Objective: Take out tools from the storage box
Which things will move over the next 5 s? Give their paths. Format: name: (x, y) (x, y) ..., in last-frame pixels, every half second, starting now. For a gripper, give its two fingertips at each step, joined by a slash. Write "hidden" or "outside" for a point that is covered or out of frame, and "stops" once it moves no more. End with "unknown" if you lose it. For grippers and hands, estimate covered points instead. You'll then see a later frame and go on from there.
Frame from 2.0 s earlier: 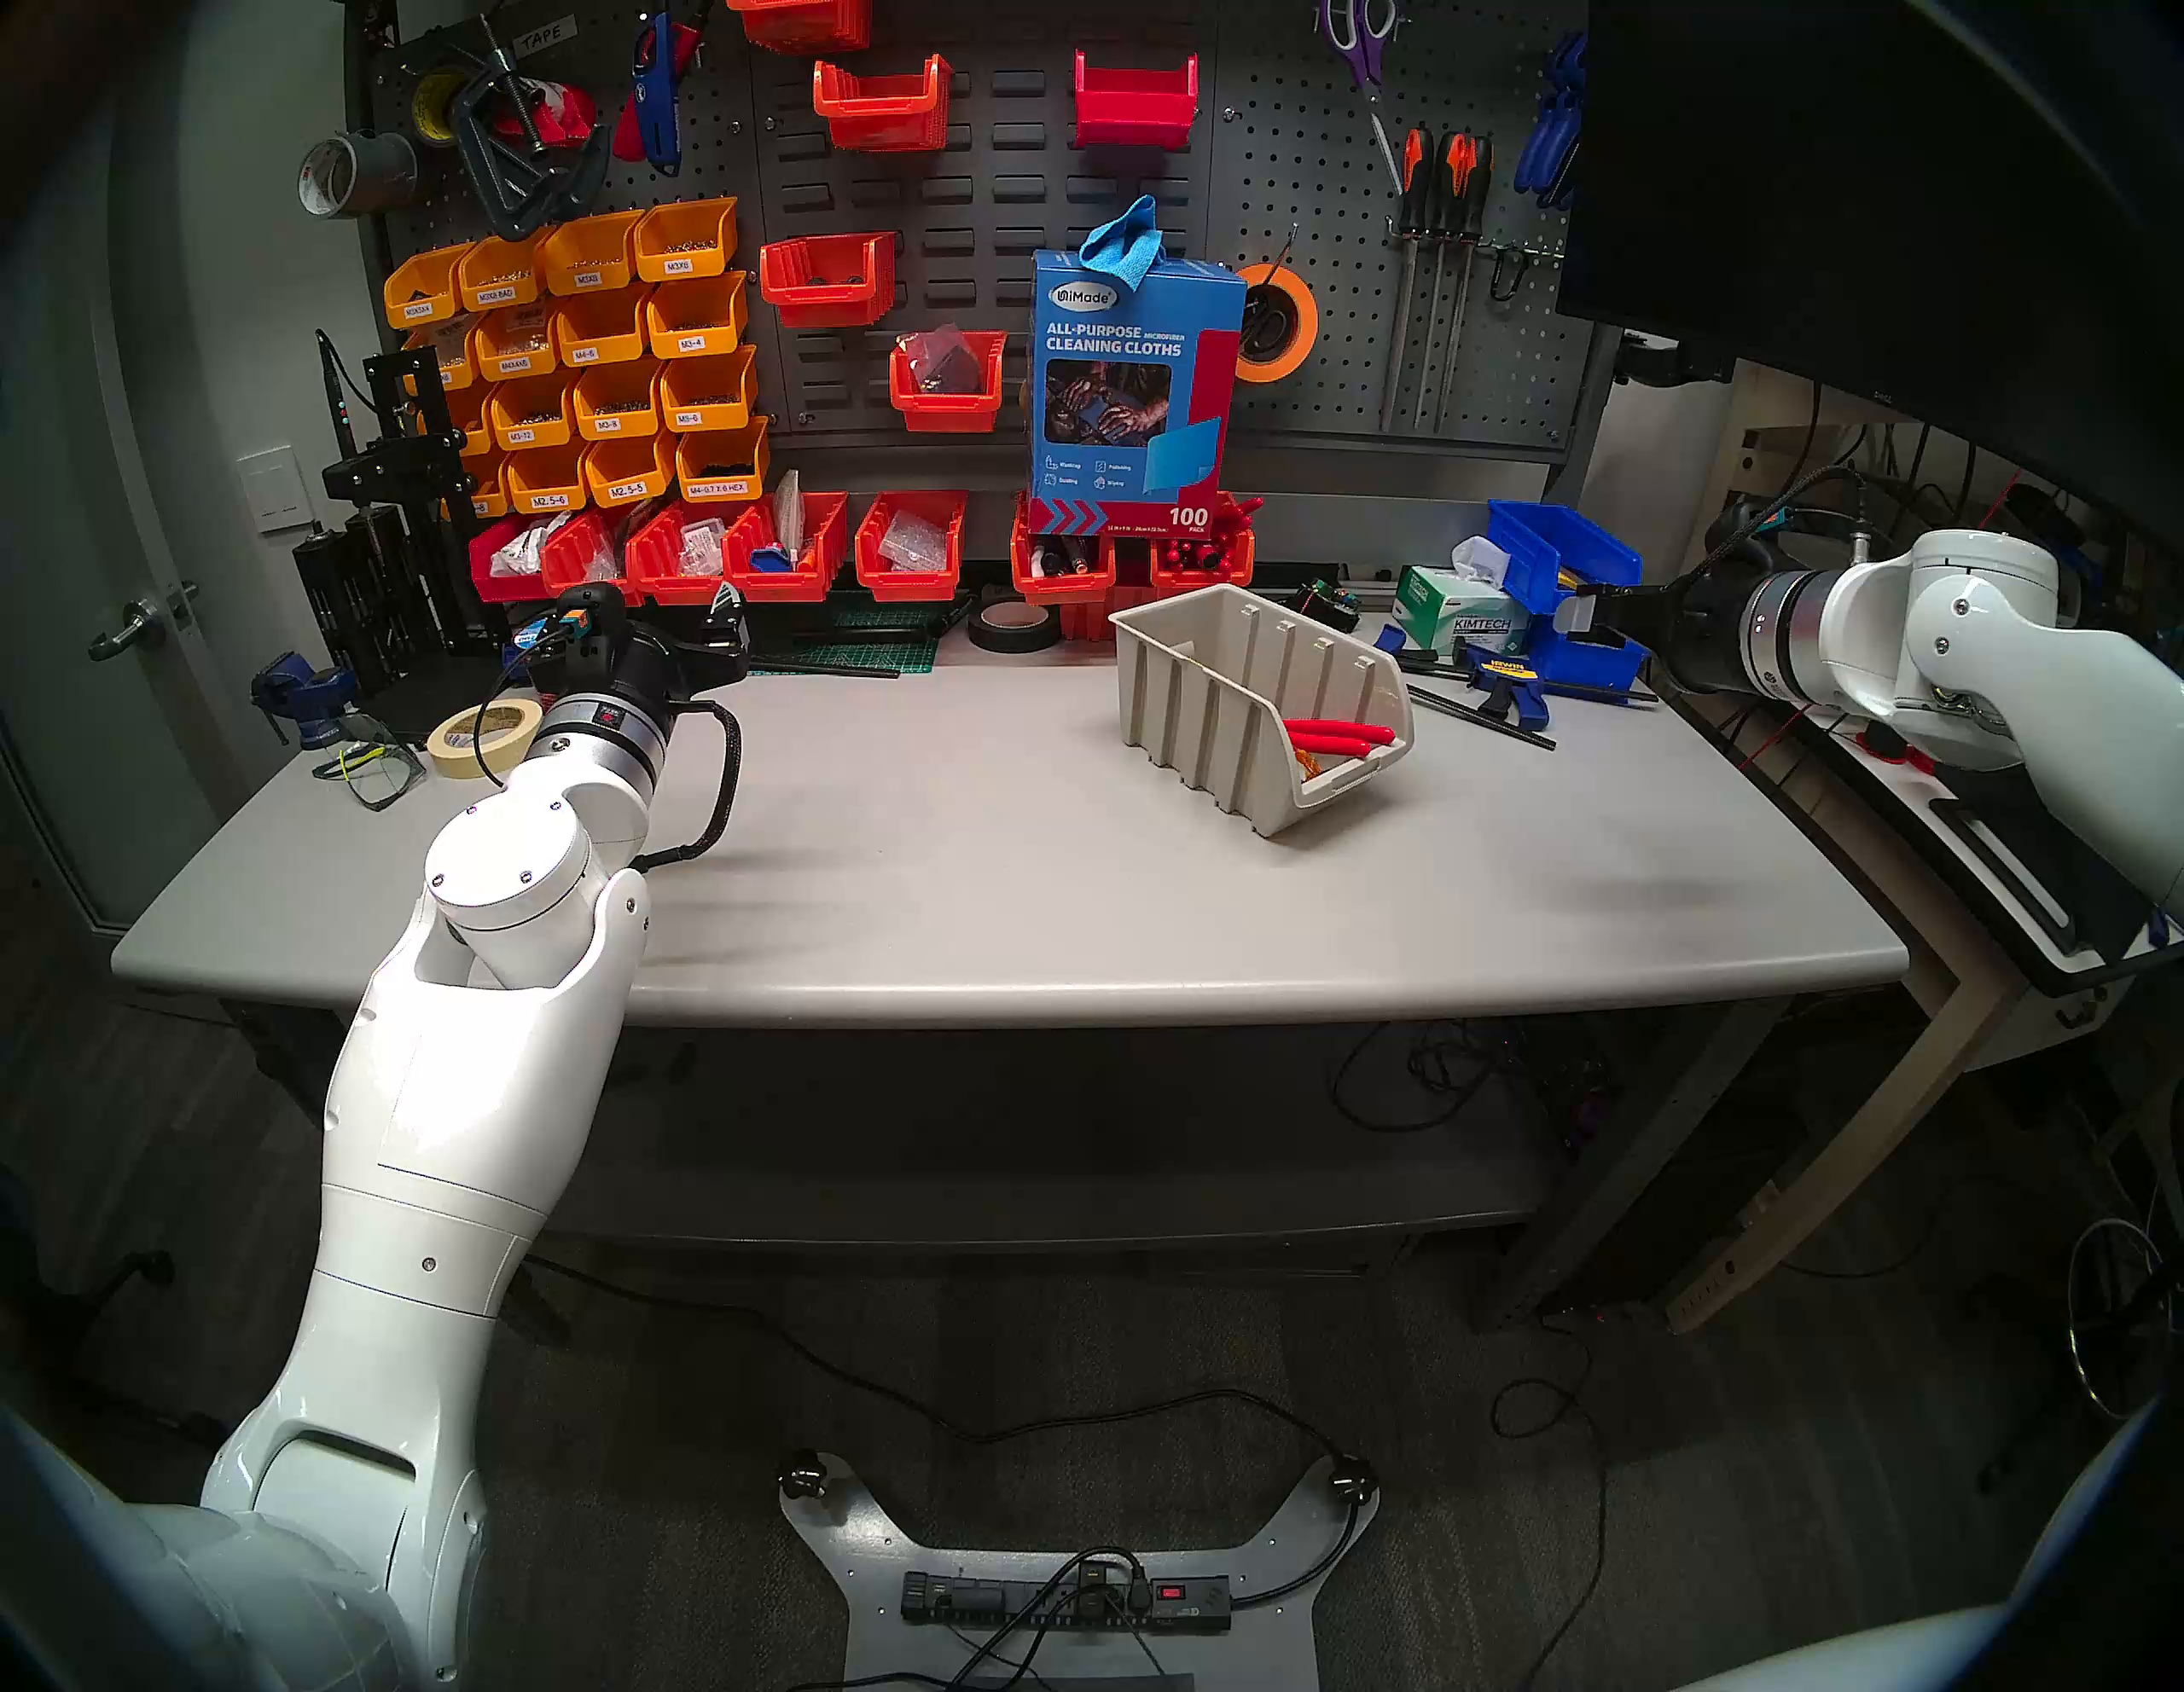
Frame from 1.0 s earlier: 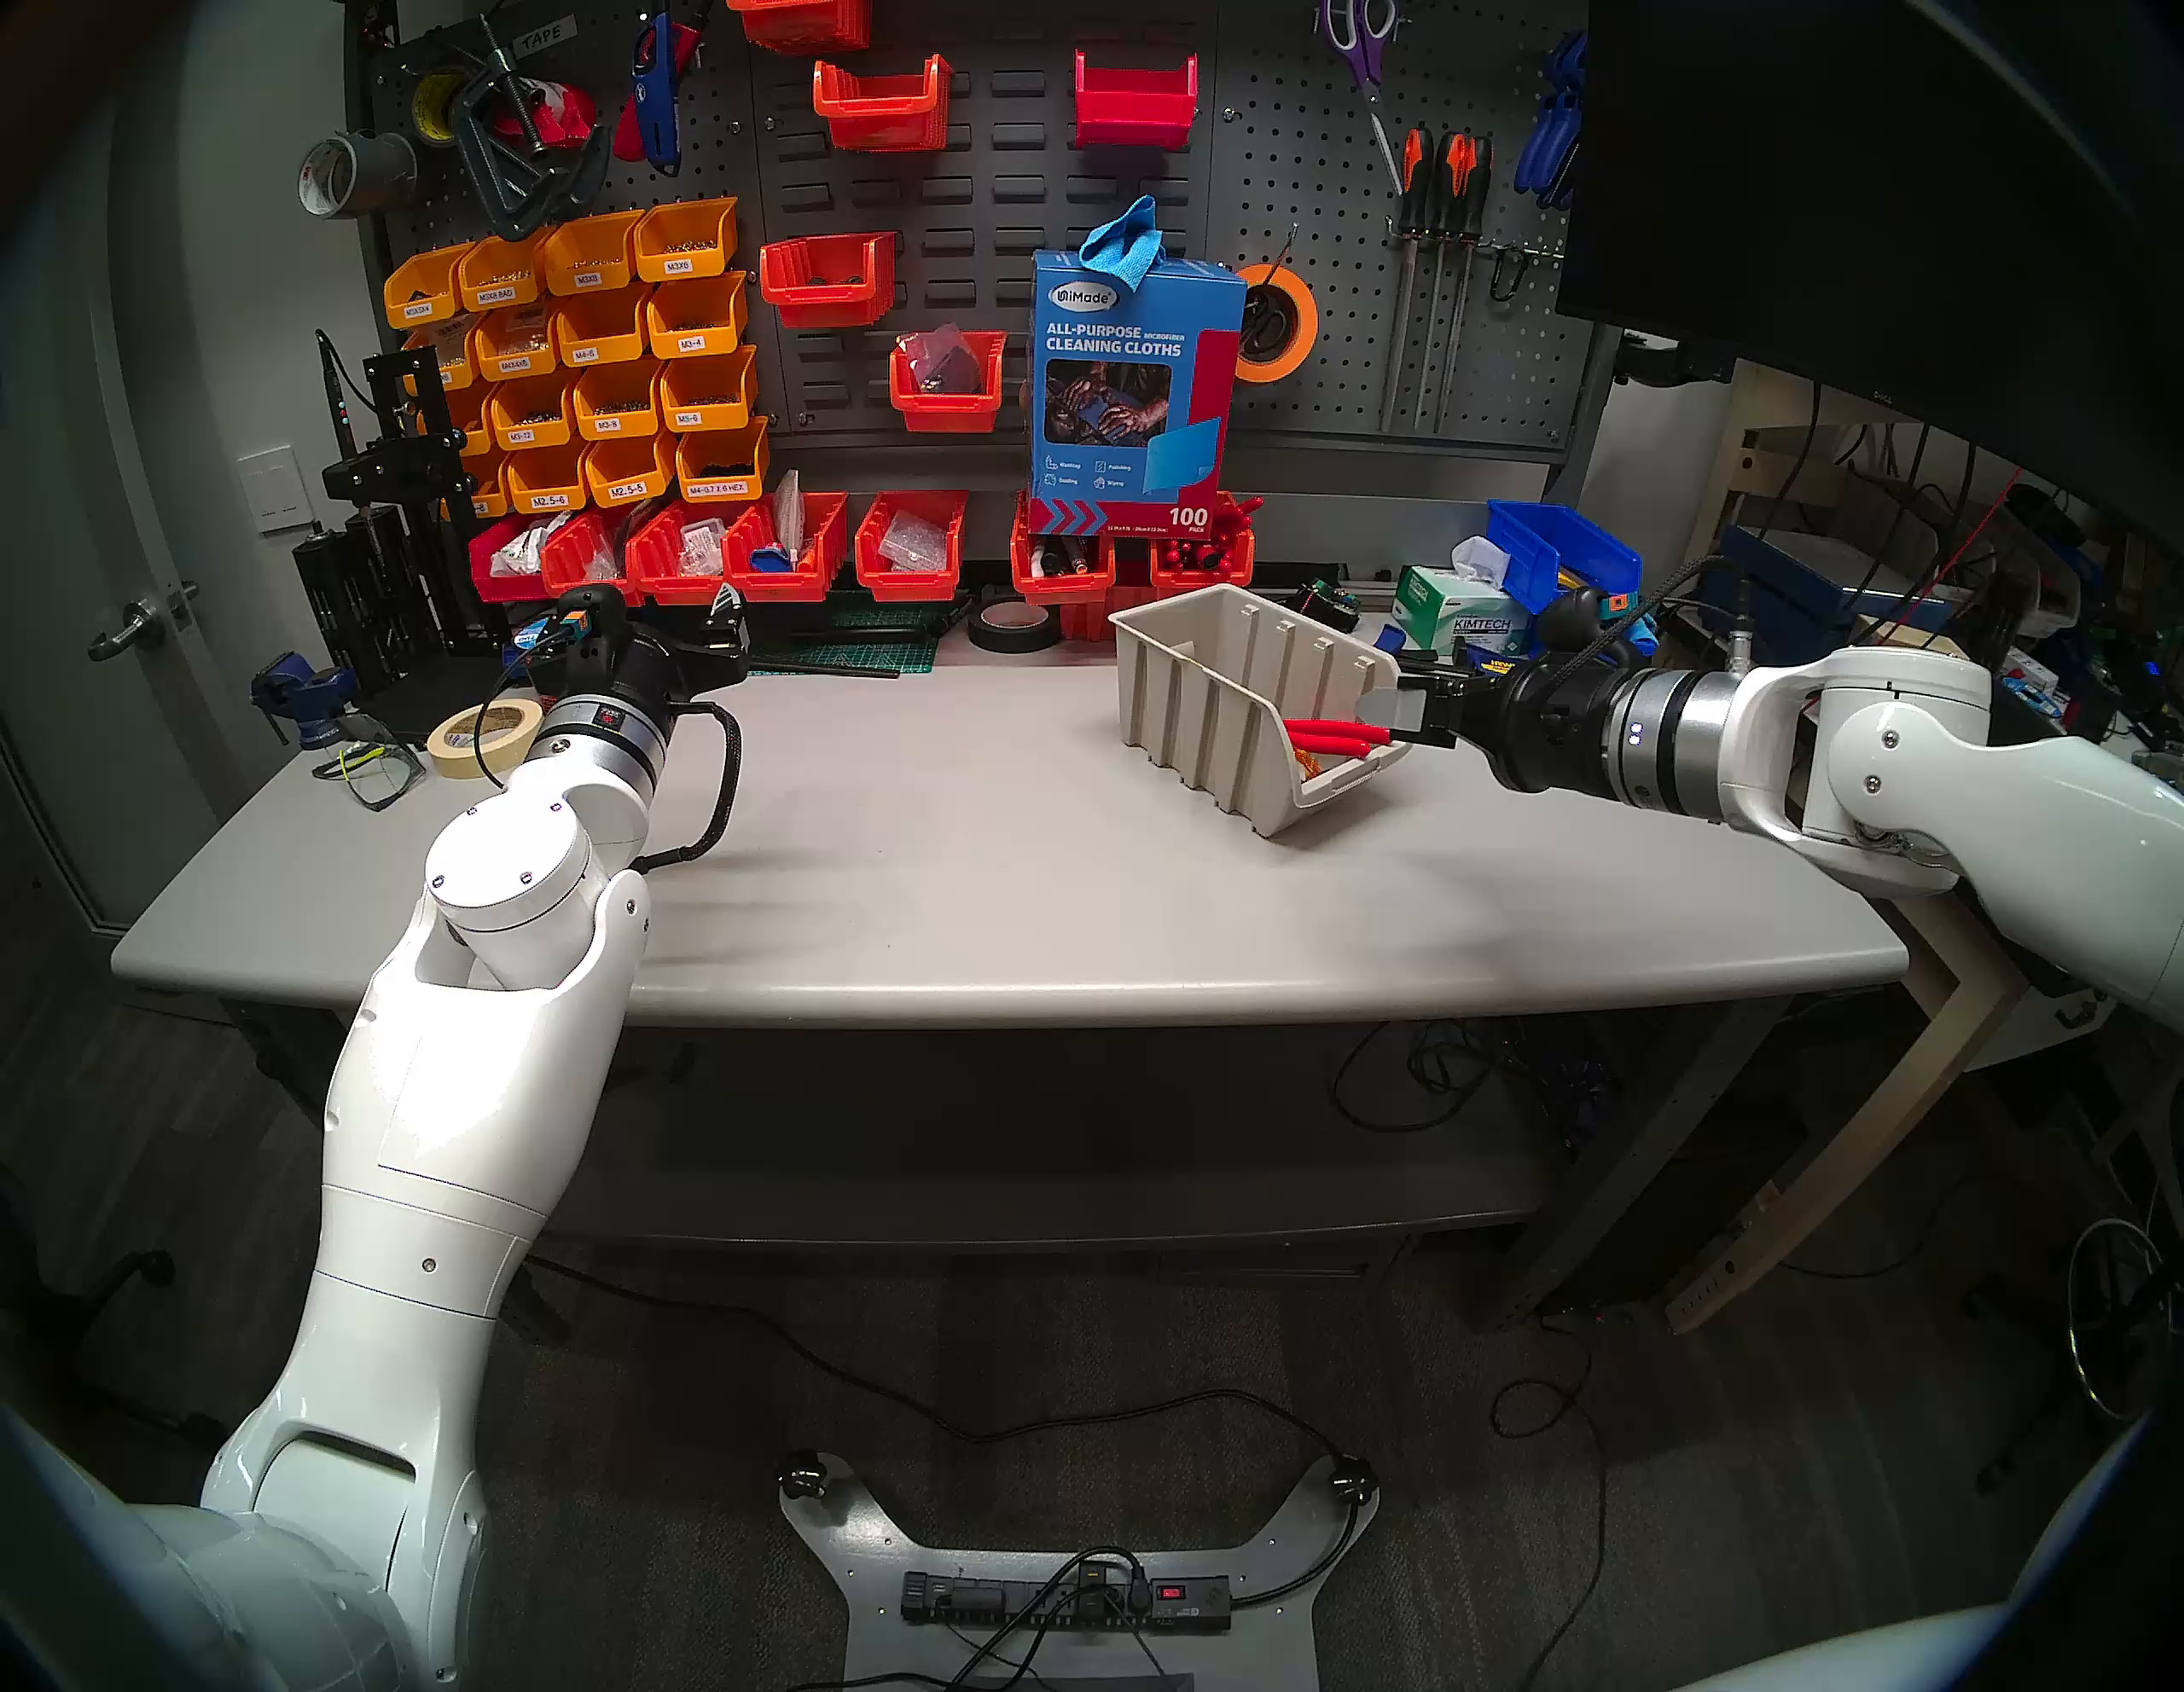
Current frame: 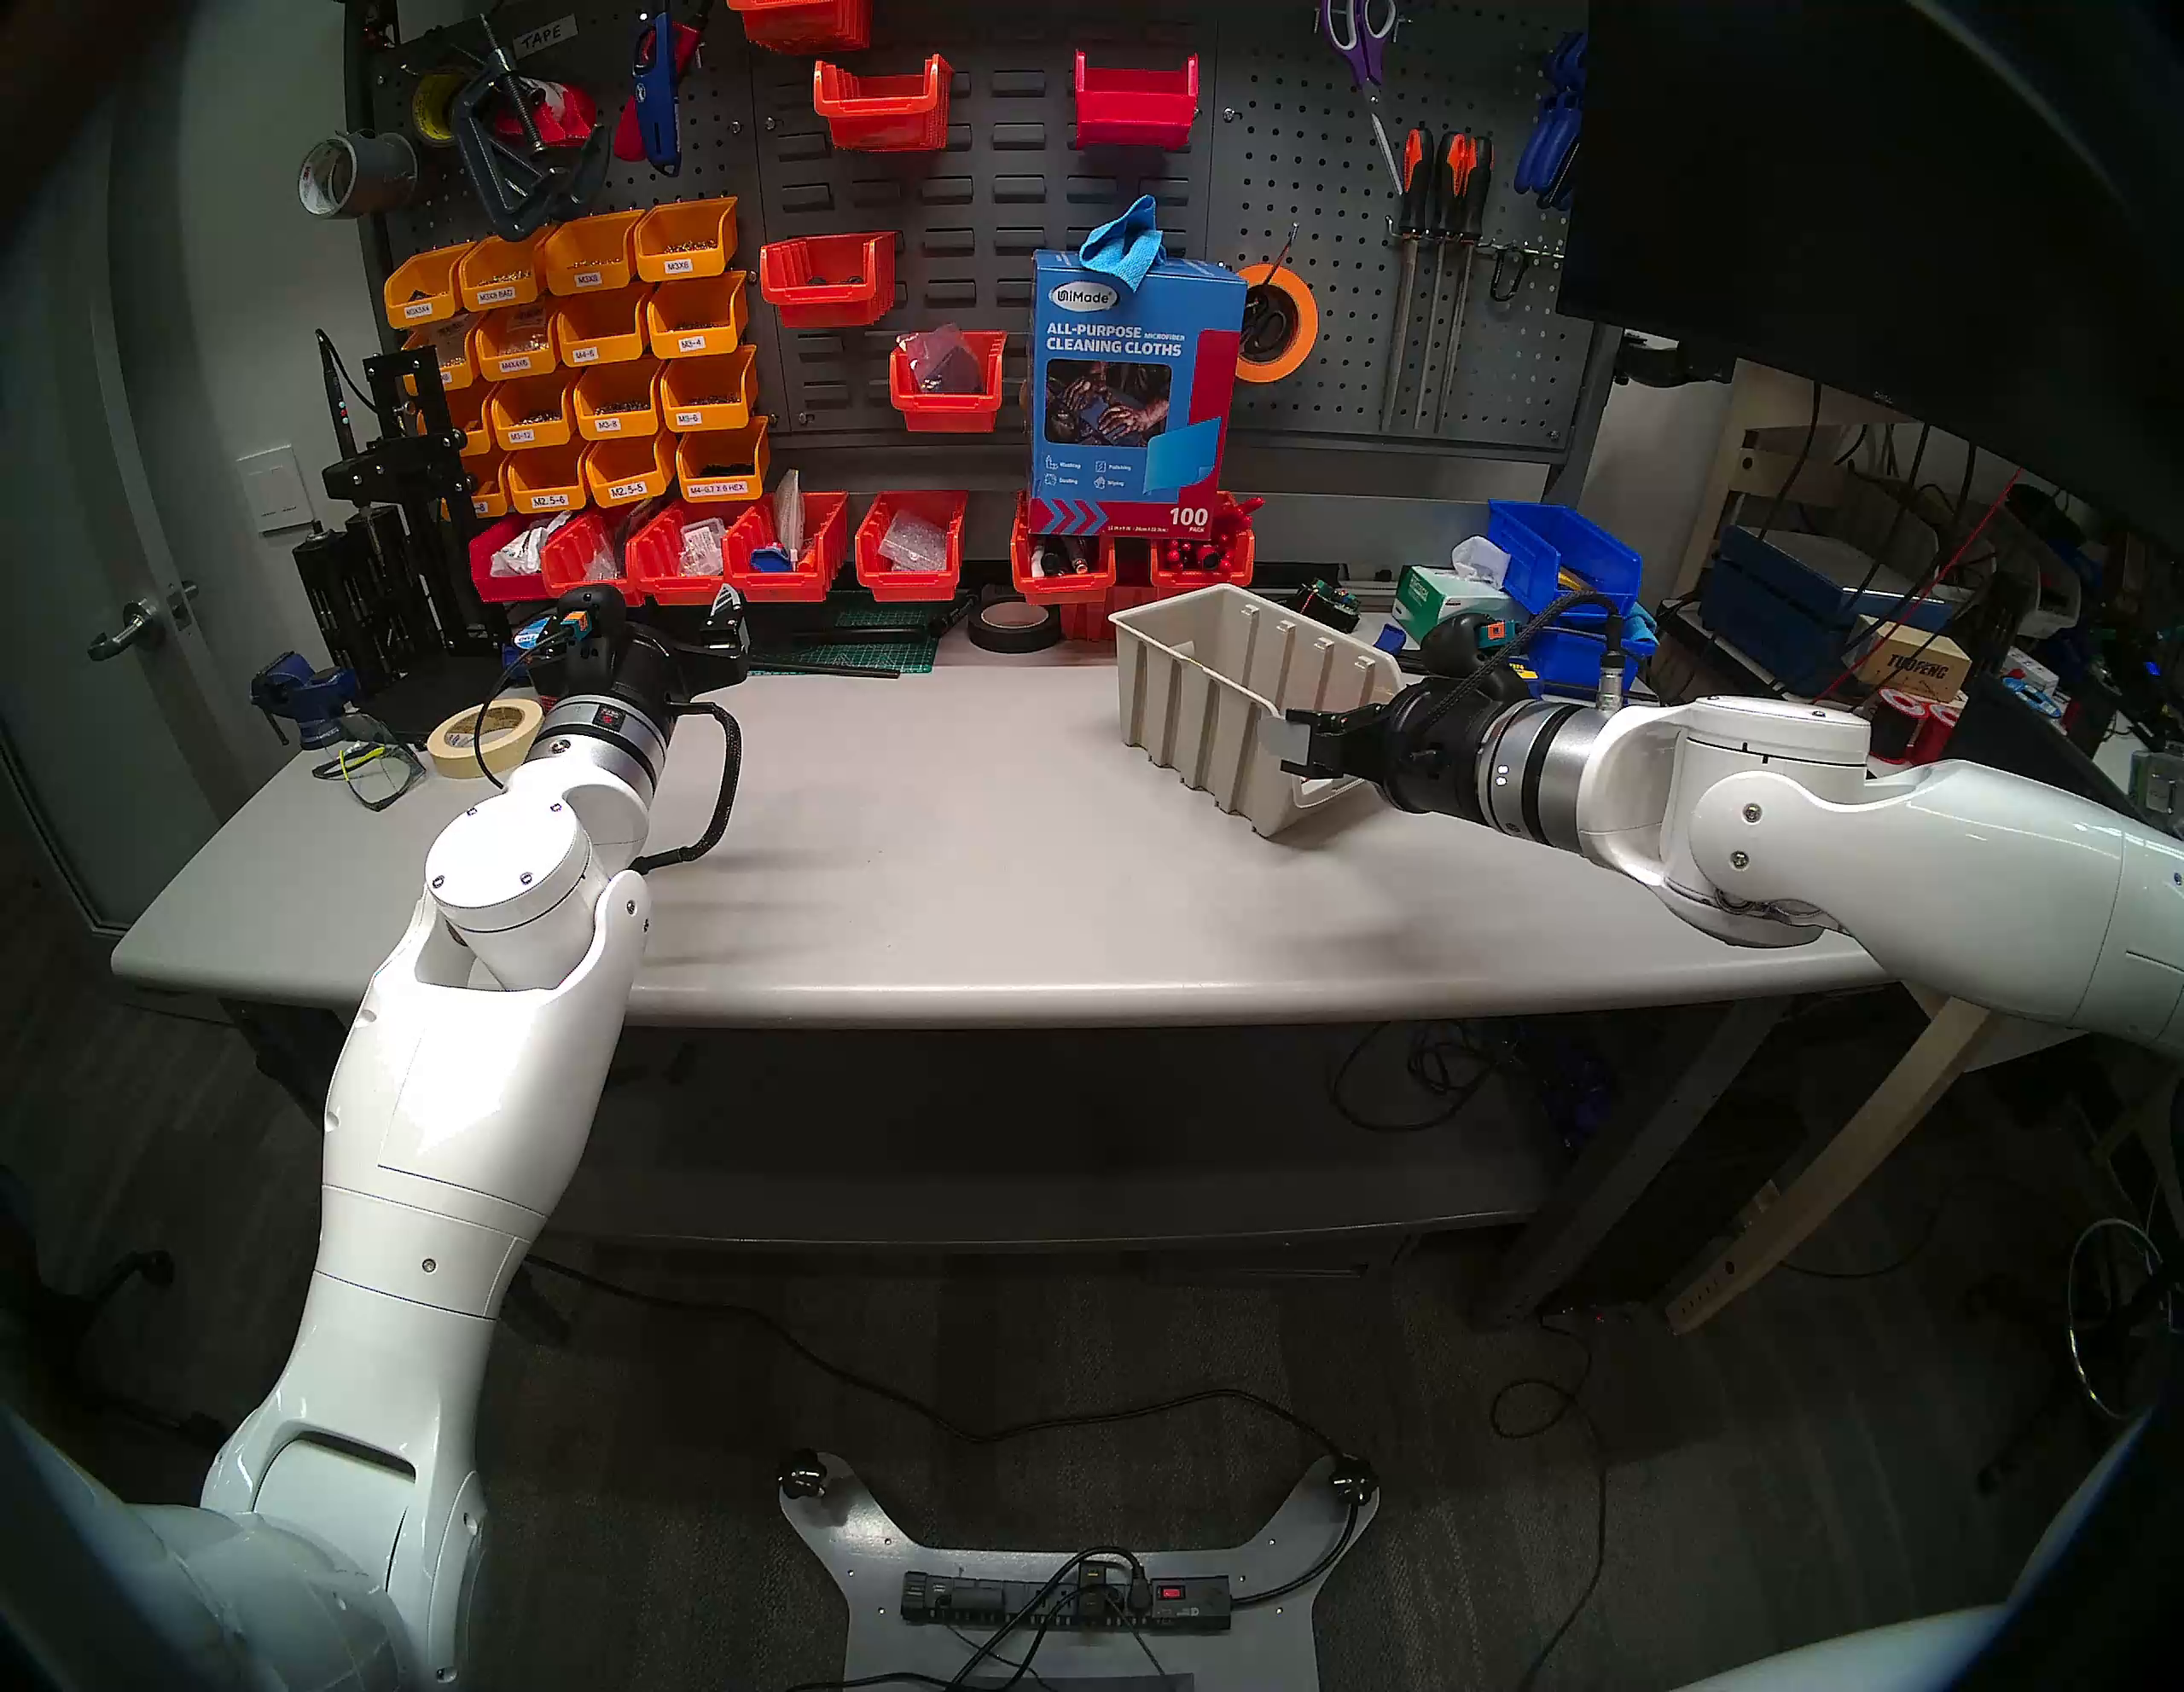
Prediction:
beige storage bin with tools: (1256, 703) (1253, 703) (1237, 698) (1172, 693) (1080, 695) (998, 703) (958, 710) (972, 708) (996, 703) stops
robot's right gripper: (1384, 737)/(1301, 737) (1355, 771)/(1272, 775) (1283, 777)/(1277, 778) (1222, 769)/(1220, 770) (1130, 769)/(1127, 769) (1053, 766)/(1050, 766) (1006, 793)/(1000, 795) (1111, 740)/(1021, 756) (1192, 647)/(1102, 654) (1388, 611)/(1300, 605) (1523, 667)/(1434, 654)

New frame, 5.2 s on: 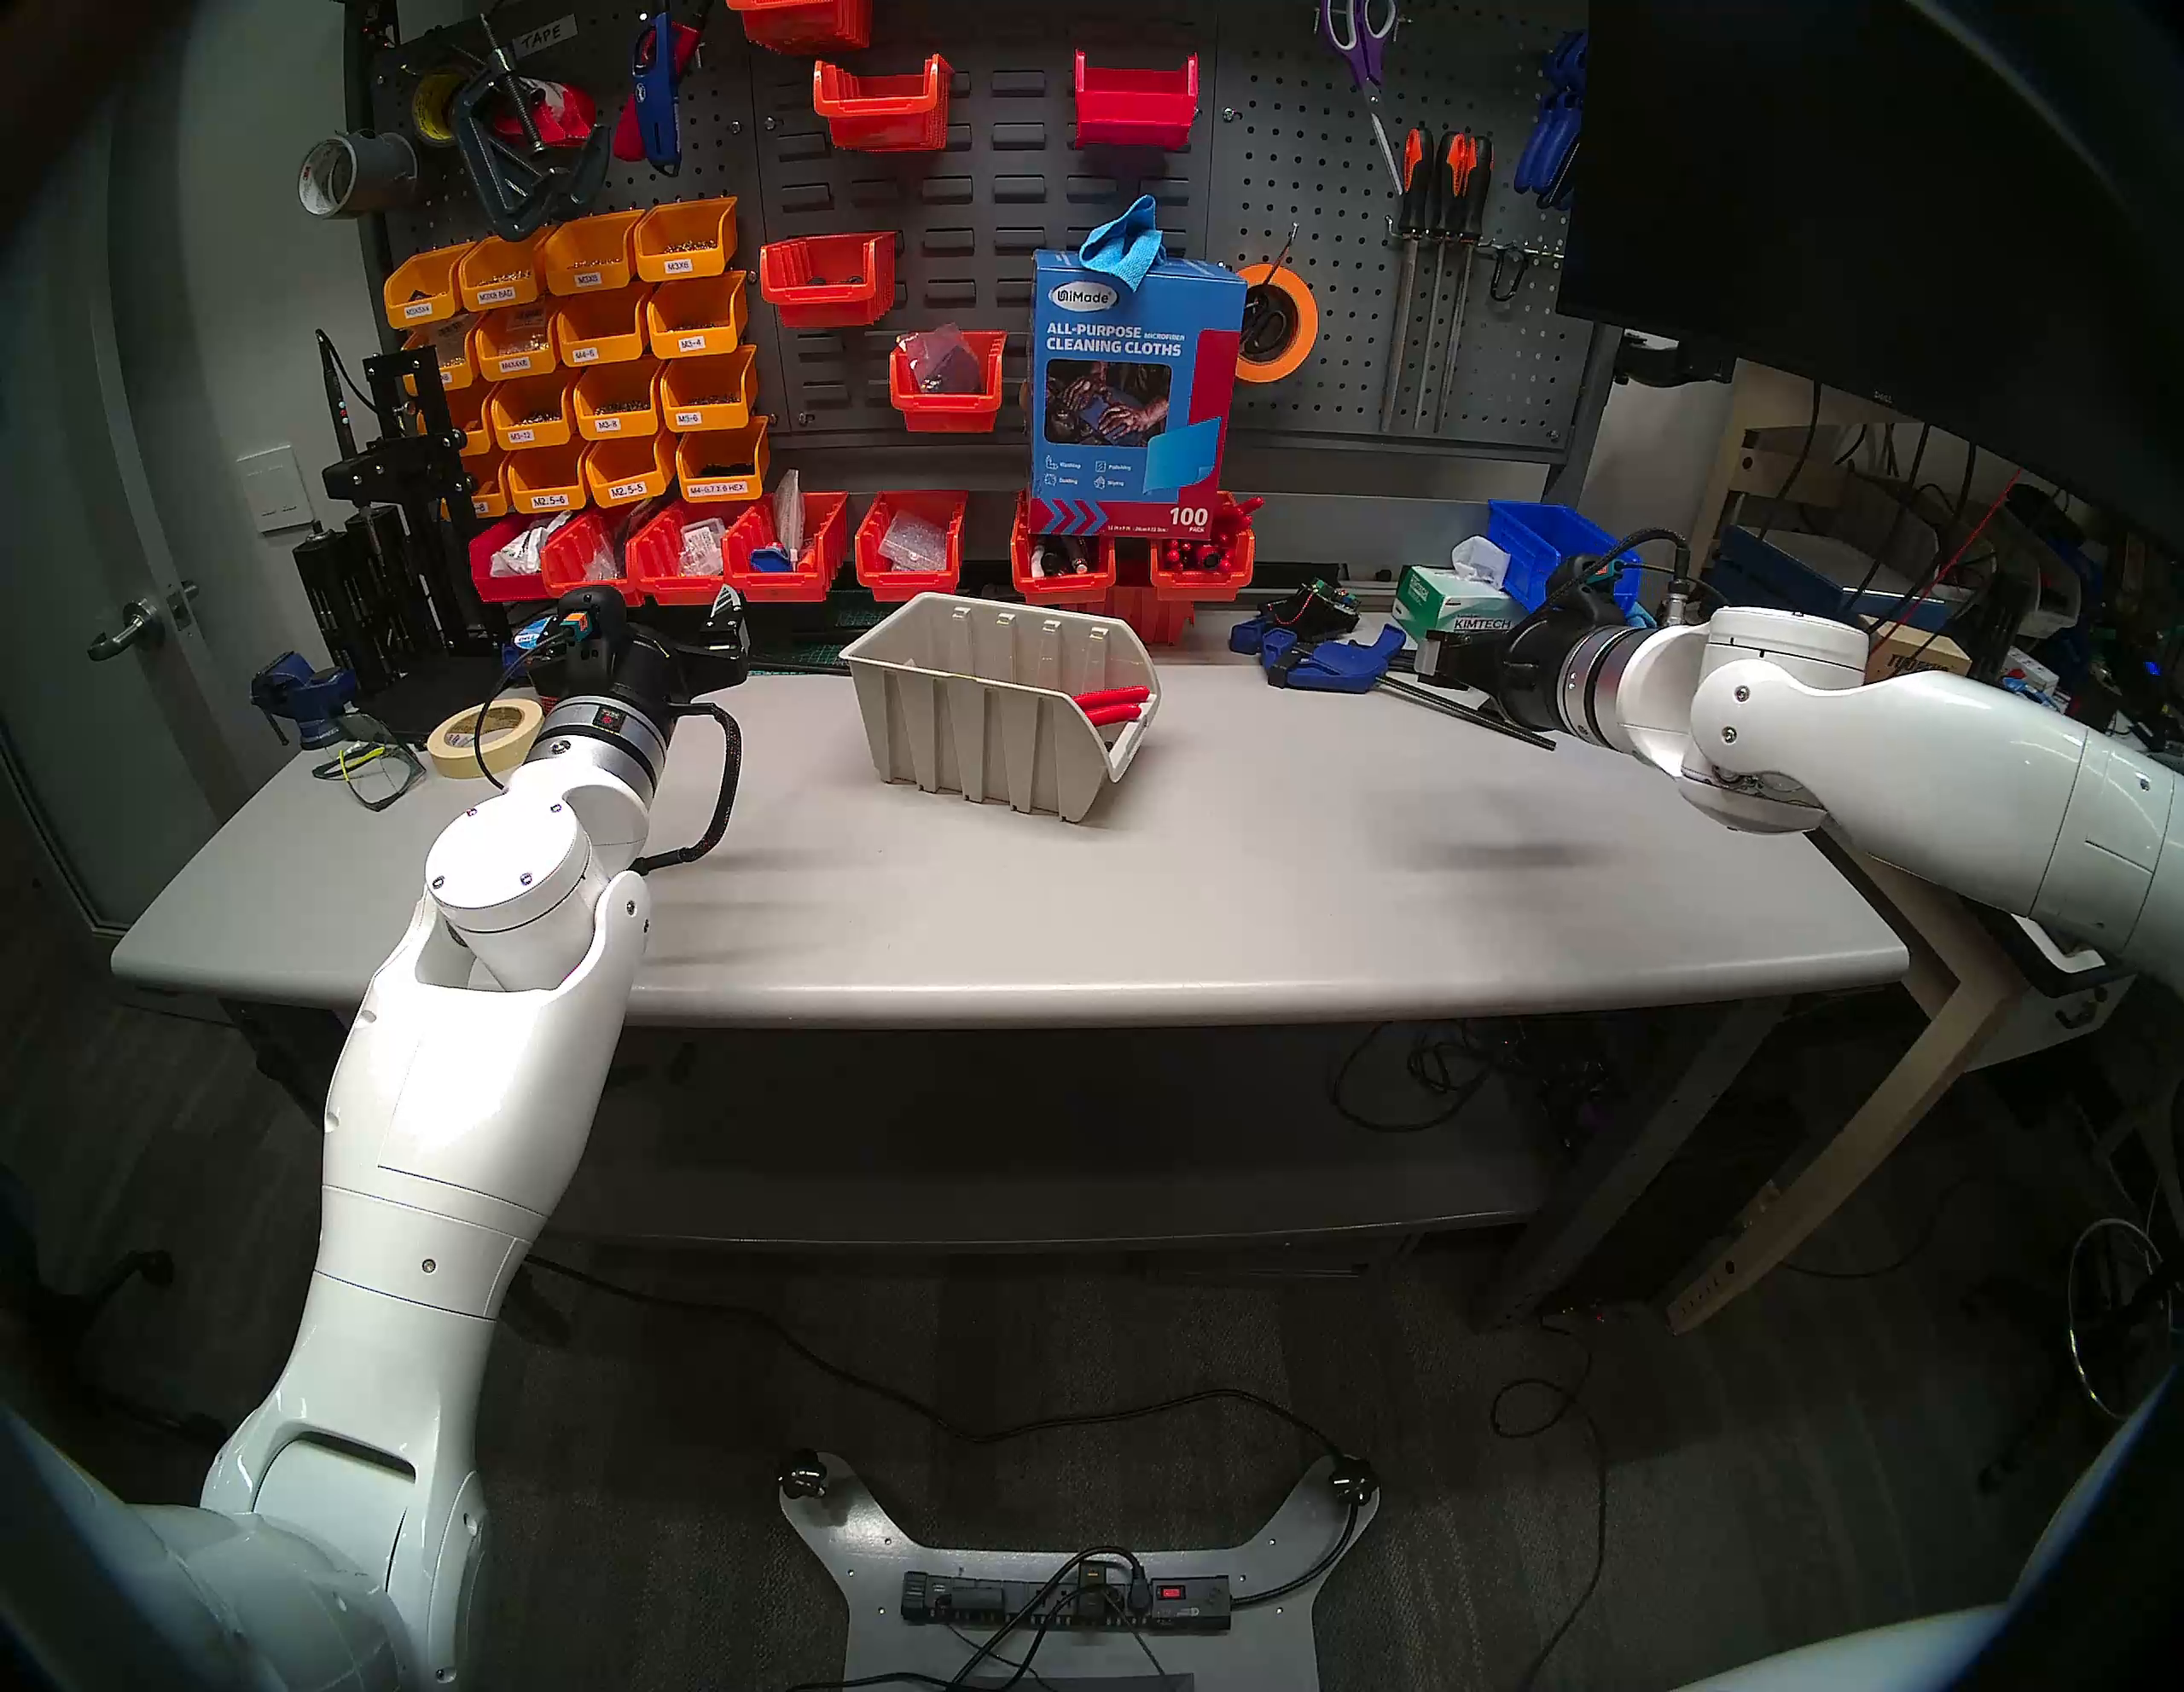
robot's left gripper: (606, 613)/(711, 608) (681, 564)/(788, 579) (820, 537)/(923, 578) (933, 574)/(1017, 647) (1029, 603)/(1093, 694) (1009, 593)/(1053, 694) (983, 623)/(1002, 729) (992, 670)/(993, 772) (1018, 649)/(1022, 715) (999, 670)/(999, 674) (966, 633)/(967, 638)

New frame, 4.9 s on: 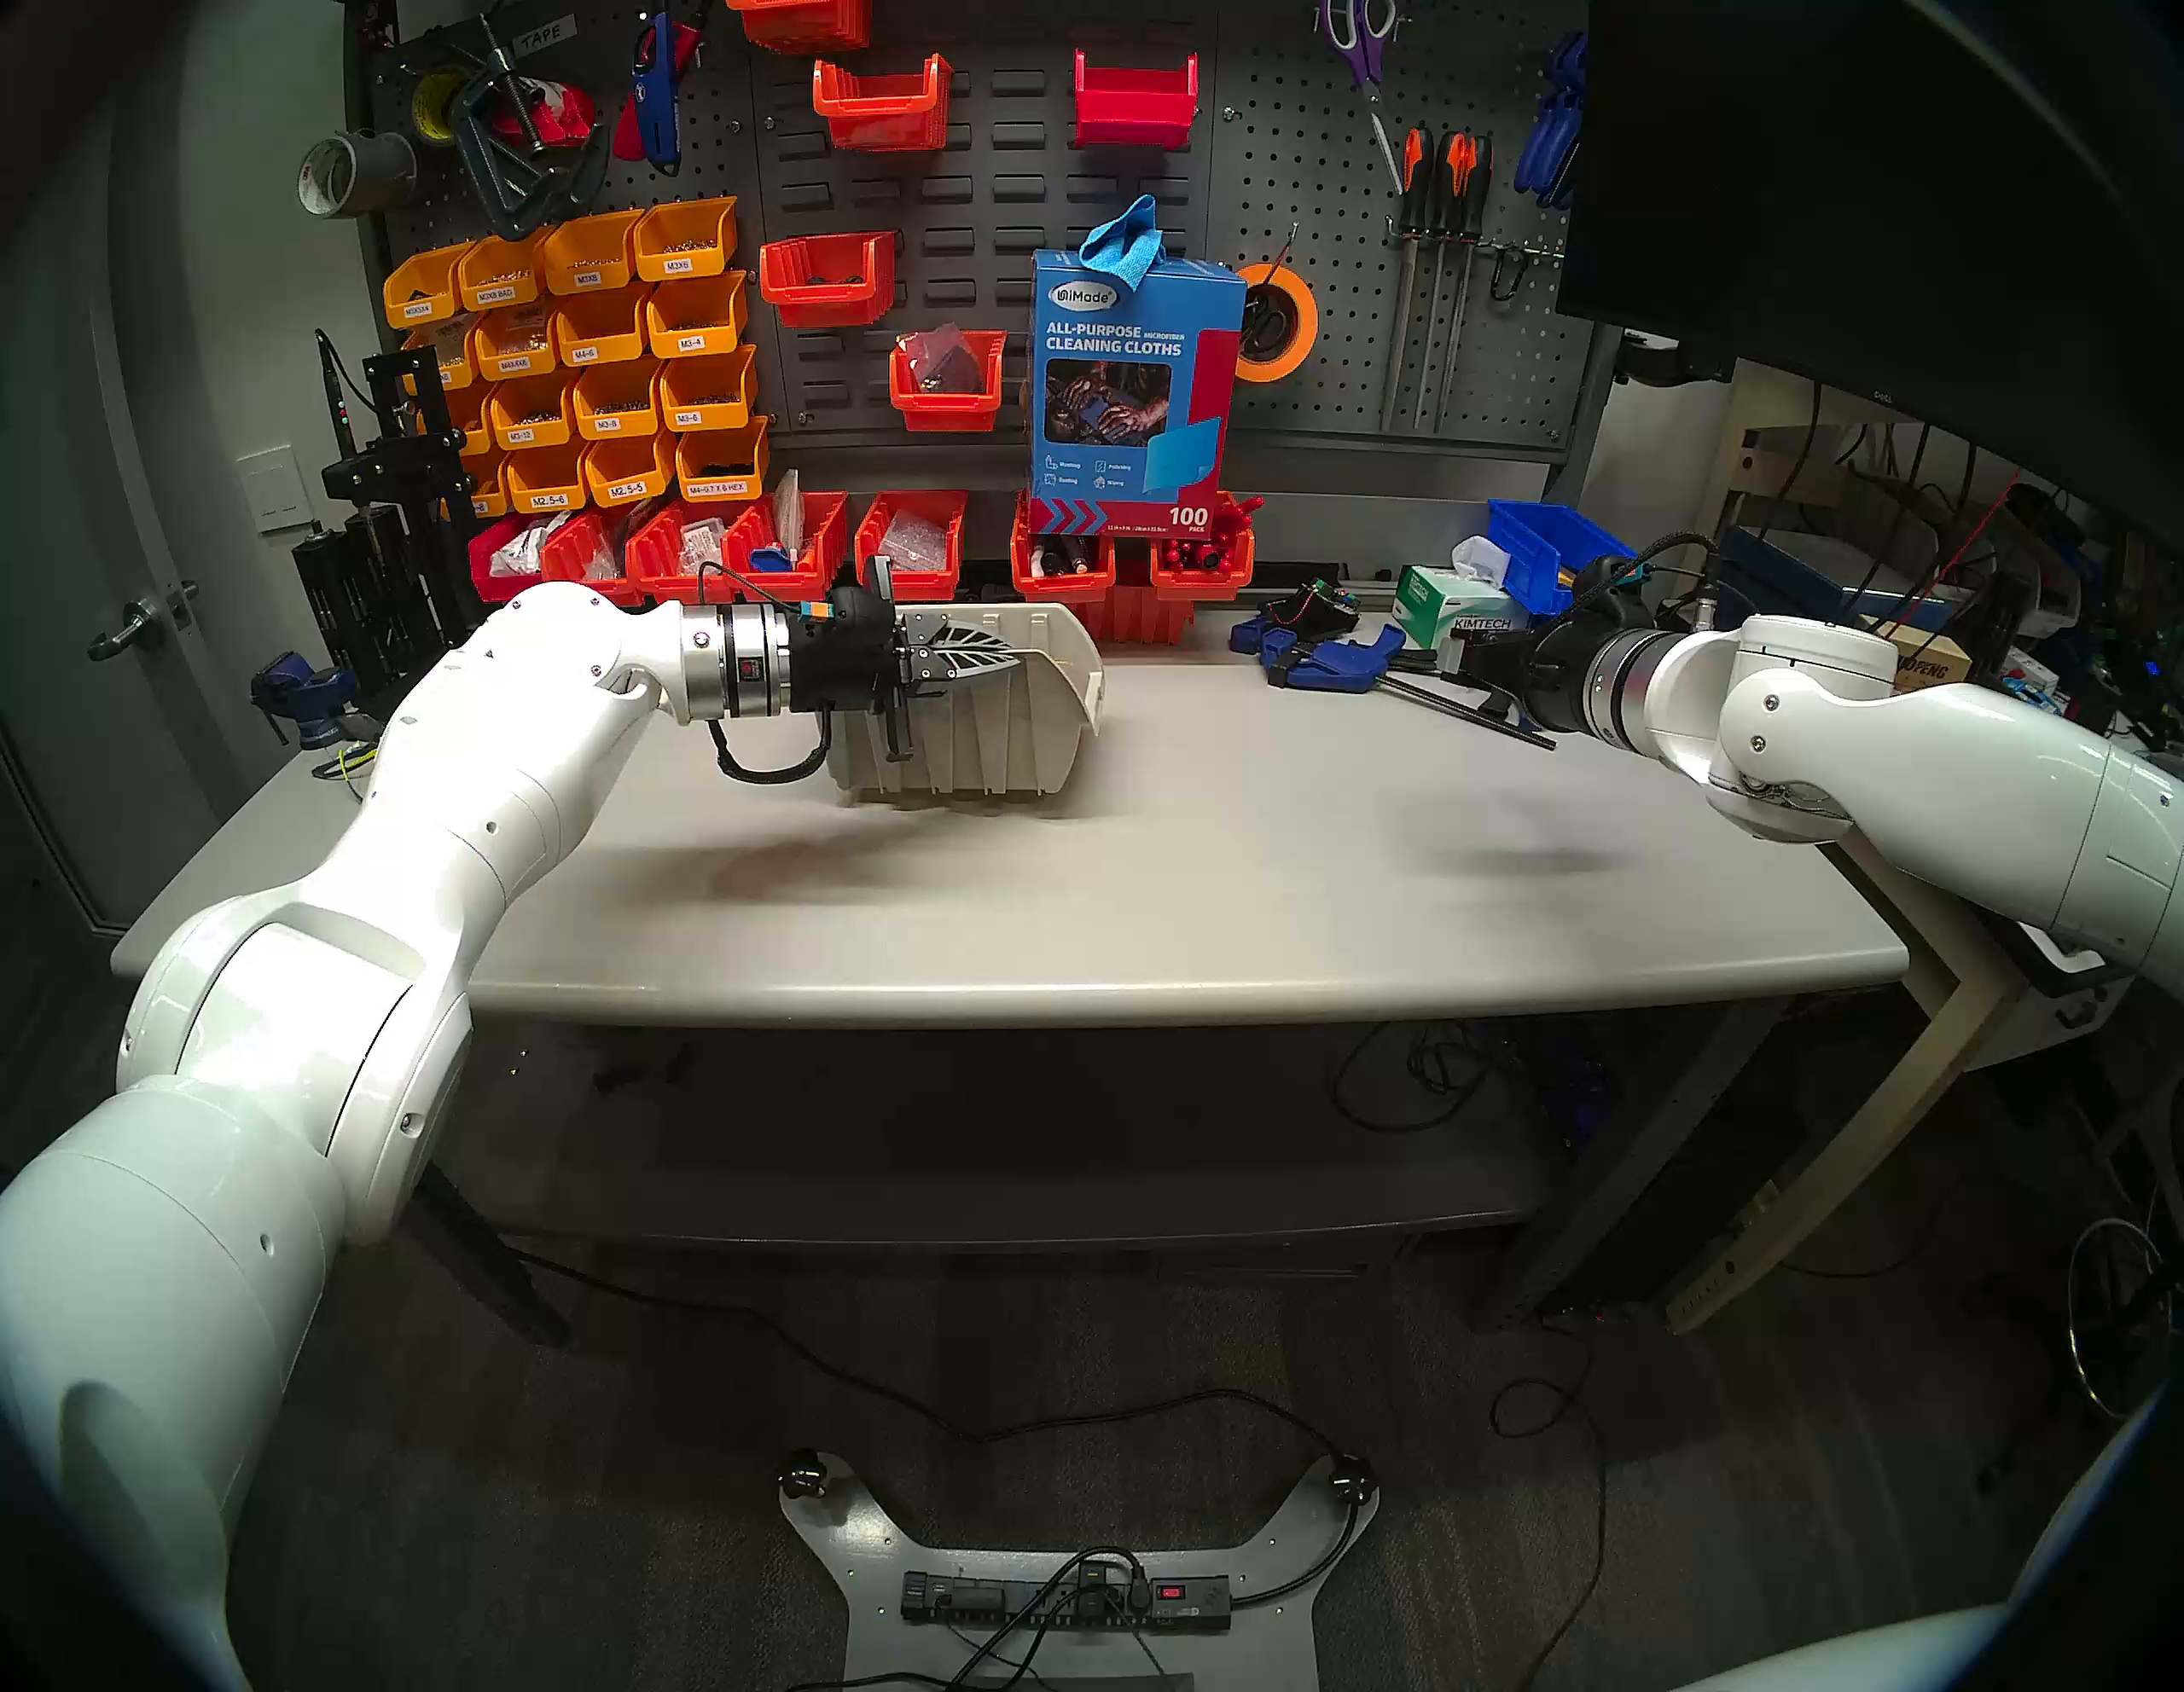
beige storage bin with tools: (962, 699) (983, 710) (977, 726) (942, 731) (934, 736) (949, 742) (963, 748) (969, 750) (969, 738) (968, 720) (966, 703)
robot's left gripper: (968, 642)/(968, 646) (995, 661)/(996, 665) (985, 710)/(985, 714) (928, 708)/(929, 712) (944, 719)/(945, 723) (966, 734)/(967, 739) (967, 741)/(968, 745) (969, 732)/(970, 736) (942, 704)/(943, 708) (905, 674)/(906, 678) (884, 657)/(885, 661)

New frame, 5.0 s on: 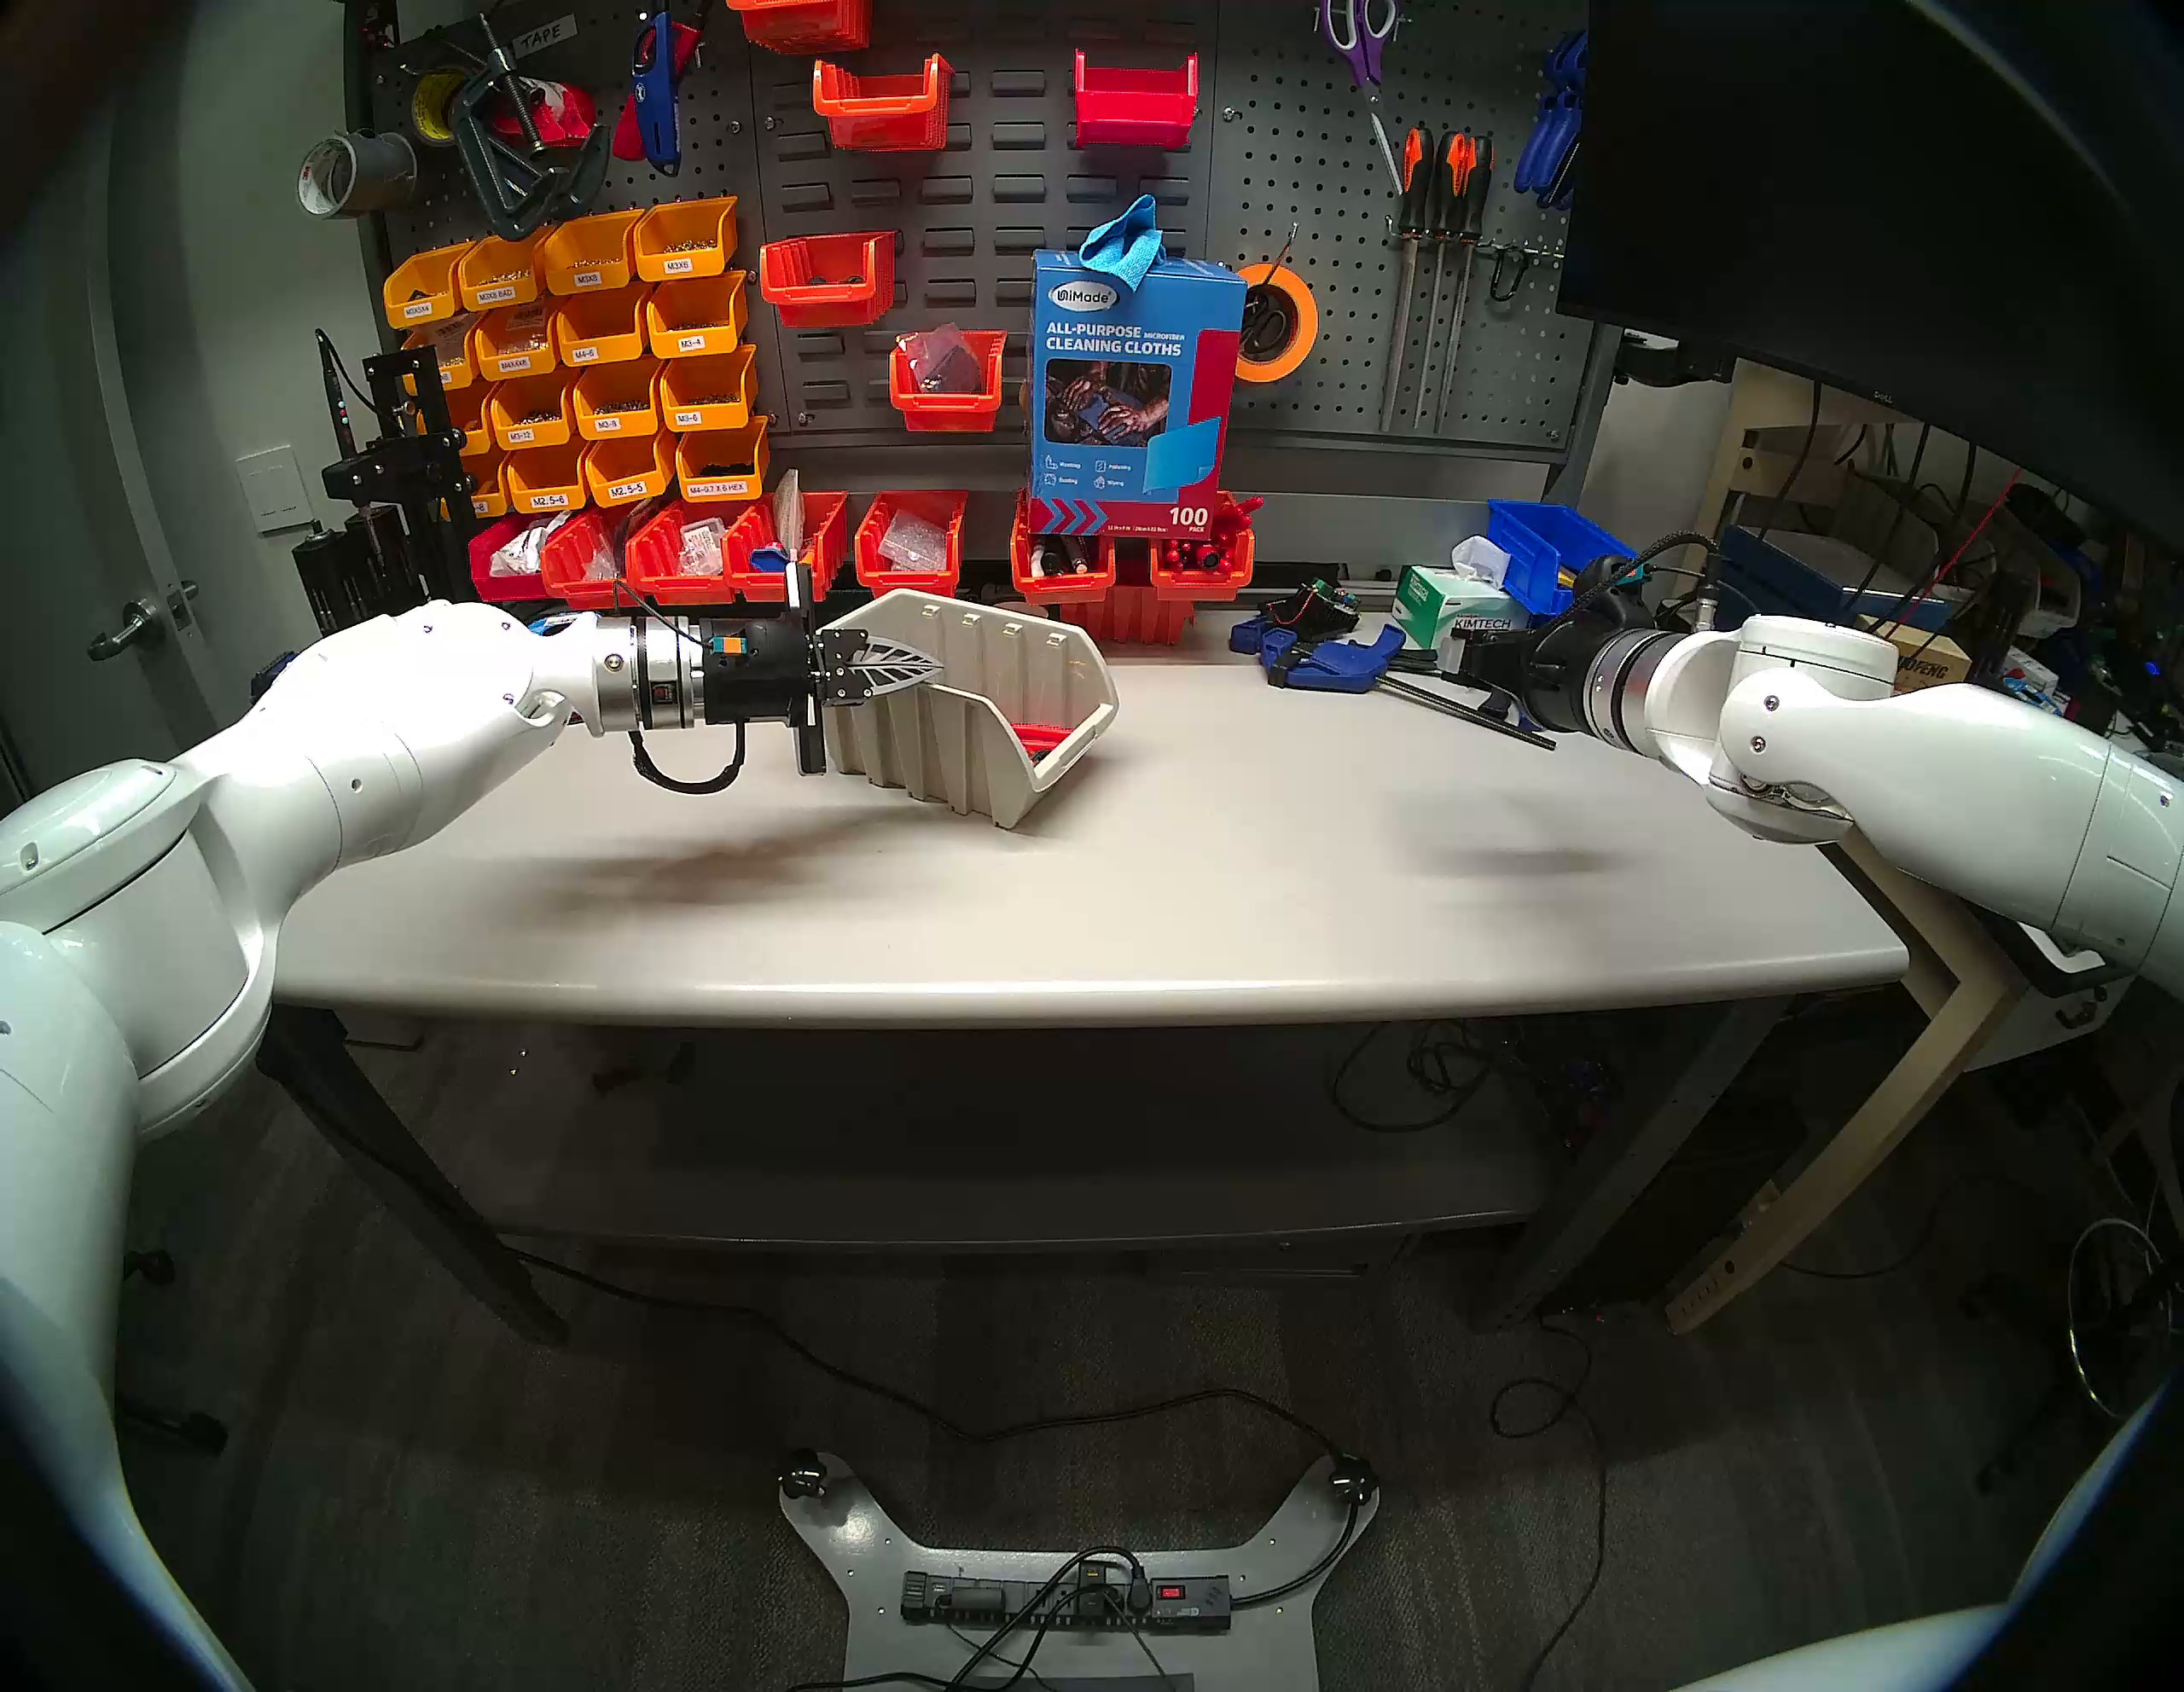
beige storage bin with tools: (966, 703) (945, 696) (918, 696) (884, 706) (850, 716) stops
robot's left gripper: (884, 657)/(885, 661) (850, 647)/(850, 651) (800, 643)/(800, 646) (747, 643)/(747, 647) (716, 646)/(716, 650) (720, 627)/(720, 632) (728, 466)/(729, 470) (634, 417)/(637, 420) (603, 514)/(612, 517) (548, 539)/(640, 546) (540, 540)/(636, 544)

